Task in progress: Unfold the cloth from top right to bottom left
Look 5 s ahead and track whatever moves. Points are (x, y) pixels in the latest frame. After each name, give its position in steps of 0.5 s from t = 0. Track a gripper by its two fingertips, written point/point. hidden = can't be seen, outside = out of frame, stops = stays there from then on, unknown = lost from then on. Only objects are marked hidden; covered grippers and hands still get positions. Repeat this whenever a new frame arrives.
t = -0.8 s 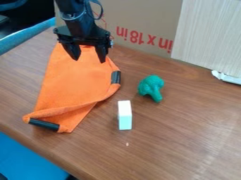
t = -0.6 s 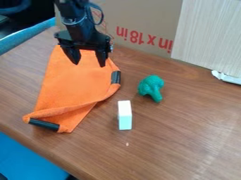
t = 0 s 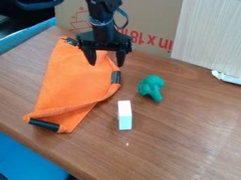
orange cloth with black tape: (74, 85) (74, 85) (74, 85) (74, 85) (73, 85) (71, 85) (70, 85) (69, 85) (60, 81) (51, 80) (49, 84)
black robot gripper: (93, 65)/(120, 67) (95, 71)/(122, 73) (96, 74)/(122, 76) (97, 77)/(123, 79) (107, 80)/(118, 81) (109, 74)/(112, 74) (101, 60)/(104, 60) (62, 53)/(65, 53) (28, 48)/(31, 47) (4, 48)/(6, 47) outside

